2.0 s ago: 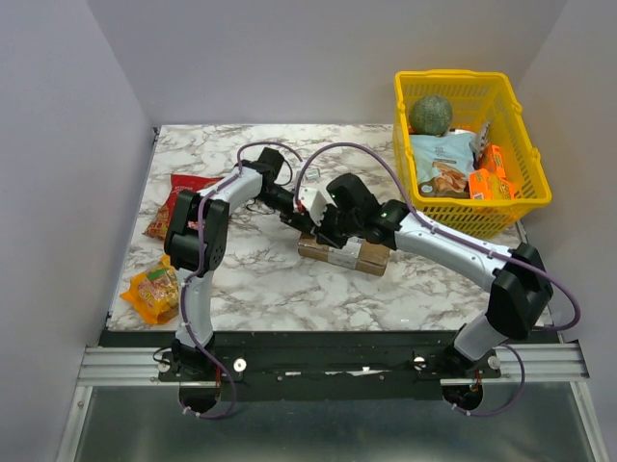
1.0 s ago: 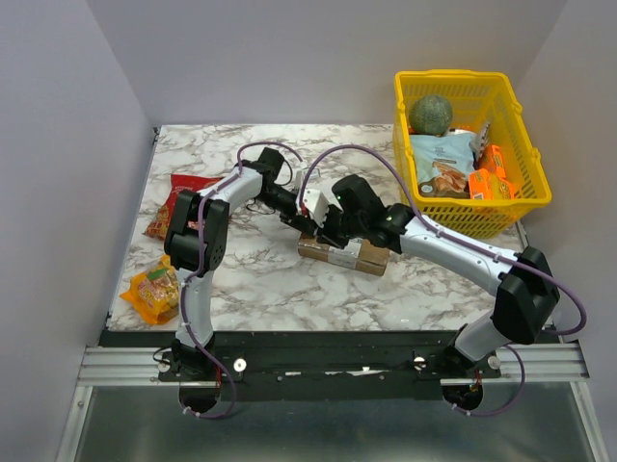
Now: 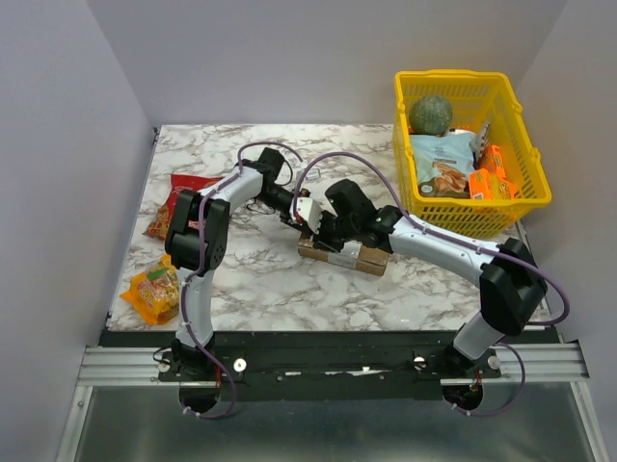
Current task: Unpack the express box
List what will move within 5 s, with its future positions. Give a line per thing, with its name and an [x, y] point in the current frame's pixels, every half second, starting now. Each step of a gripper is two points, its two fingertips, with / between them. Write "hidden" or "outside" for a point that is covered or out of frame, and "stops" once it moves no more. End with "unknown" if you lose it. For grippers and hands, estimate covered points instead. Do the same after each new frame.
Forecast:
brown cardboard express box: [344, 253] [347, 252] [349, 248] [340, 245] [325, 246] [330, 246] [330, 247] [332, 247] [335, 248] stops
robot's left gripper: [316, 235]/[316, 235] [318, 237]/[318, 237] [319, 234]/[319, 234] [283, 185]/[283, 185] [275, 207]/[275, 207] [280, 209]/[280, 209] [318, 243]/[318, 243] [294, 246]/[294, 246] [275, 193]/[275, 193] [319, 216]/[319, 216] [316, 230]/[316, 230]
robot's right gripper: [313, 244]/[314, 242] [322, 243]/[323, 241] [323, 244]/[324, 242] [294, 234]/[294, 232] [289, 210]/[291, 209] [296, 209]/[297, 208] [295, 210]/[296, 208] [296, 210]/[297, 208] [302, 225]/[303, 223] [300, 231]/[300, 229] [300, 231]/[301, 229]

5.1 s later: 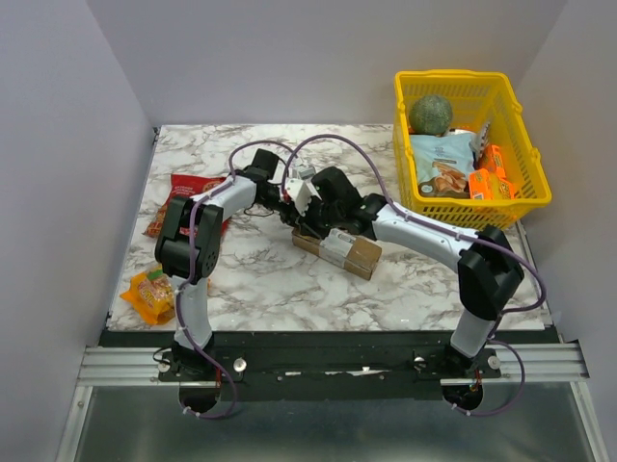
robot's right gripper: [301, 231]/[302, 229] [308, 233]/[309, 231] [311, 232]/[311, 230] [315, 234]/[316, 232] [315, 236]/[316, 233] [322, 237]/[322, 235] [327, 236]/[328, 233] [327, 237]/[327, 235] stops

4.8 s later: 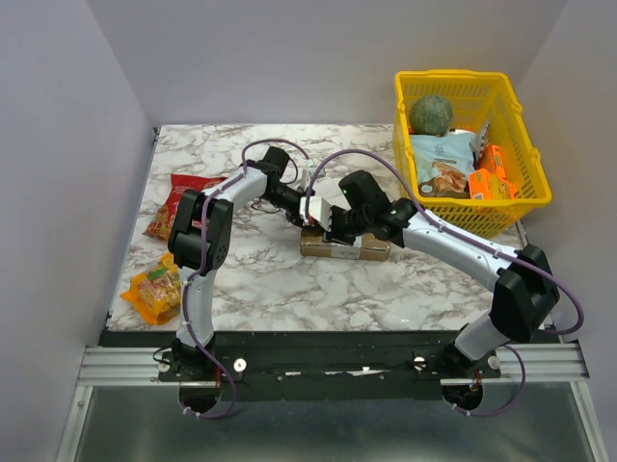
brown cardboard express box: [345, 245] [345, 245] [345, 246] [341, 245] [330, 243] [318, 241] [325, 244] [328, 244] stops
robot's right gripper: [323, 238]/[323, 235] [323, 238]/[323, 236] [323, 240]/[323, 238] [318, 242]/[318, 240] [289, 231]/[289, 229] [292, 236]/[292, 234] [303, 236]/[303, 233] [312, 240]/[312, 238] [314, 242]/[314, 239] [319, 239]/[319, 237] [326, 242]/[326, 239]

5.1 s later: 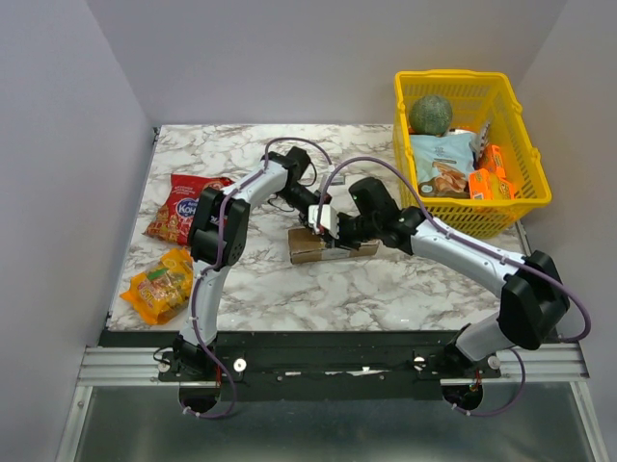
brown cardboard express box: [333, 243] [330, 239] [325, 236] [311, 235] stops
robot's left gripper: [328, 240]/[328, 240] [331, 239]/[331, 239] [298, 213]/[298, 213] [293, 221]/[293, 221] stops
robot's right gripper: [328, 242]/[328, 239] [334, 245]/[333, 243] [316, 233]/[316, 231] [298, 229]/[299, 227] [290, 226]/[291, 224] [298, 228]/[299, 225] [306, 226]/[306, 224] [301, 232]/[301, 230] stops

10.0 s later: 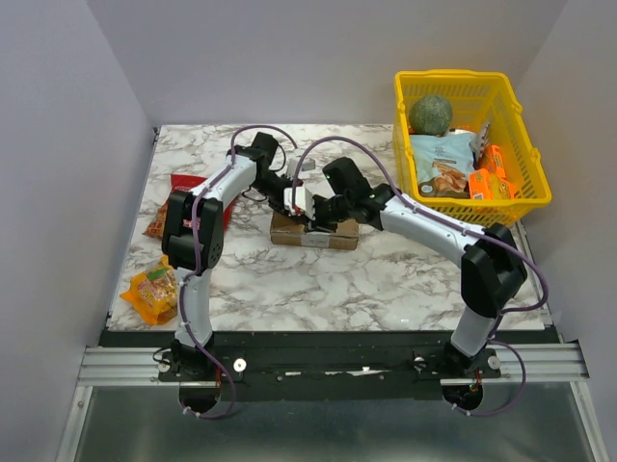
brown cardboard express box: [314, 231] [320, 229] [320, 232] [316, 243] [316, 243] [316, 243] [323, 243] stops
robot's left gripper: [300, 222]/[300, 222] [306, 221]/[306, 221] [307, 220]/[307, 220] [305, 227]/[305, 227] [304, 233]/[304, 233] [305, 235]/[305, 235] [311, 235]/[311, 235] stops
robot's right gripper: [305, 228]/[305, 225] [313, 227]/[313, 225] [302, 227]/[302, 225] [293, 231]/[293, 229] [295, 229]/[296, 227] [298, 230]/[299, 228] [316, 233]/[317, 232] [332, 238]/[333, 236] [356, 246]/[357, 244] [369, 246]/[371, 244] [398, 243]/[400, 241]

